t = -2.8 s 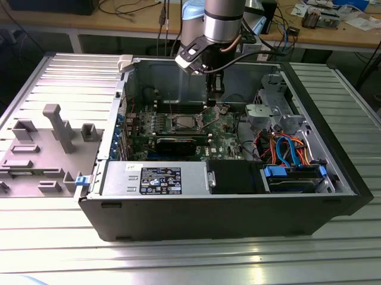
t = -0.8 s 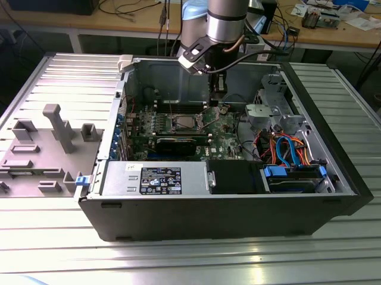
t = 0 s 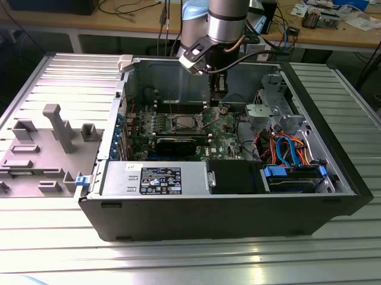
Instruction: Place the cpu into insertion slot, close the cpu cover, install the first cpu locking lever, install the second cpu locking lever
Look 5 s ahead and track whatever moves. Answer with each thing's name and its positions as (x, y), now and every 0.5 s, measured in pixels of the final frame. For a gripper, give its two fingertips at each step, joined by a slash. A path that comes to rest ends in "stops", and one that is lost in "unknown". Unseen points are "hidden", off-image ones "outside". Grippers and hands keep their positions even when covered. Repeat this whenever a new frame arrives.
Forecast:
gripper: (214, 108)/(214, 108) (215, 108)/(215, 108) (221, 109)/(221, 108) (223, 110)/(223, 110) (226, 112)/(226, 112) (225, 114)/(225, 114) (222, 115)/(222, 114) (222, 115)/(221, 114) stops

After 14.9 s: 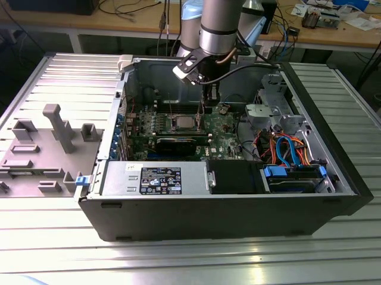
metal CPU socket cover: (200, 112) (200, 112) (200, 112) (200, 112) (199, 113) (194, 116) (190, 118) (186, 121) stops

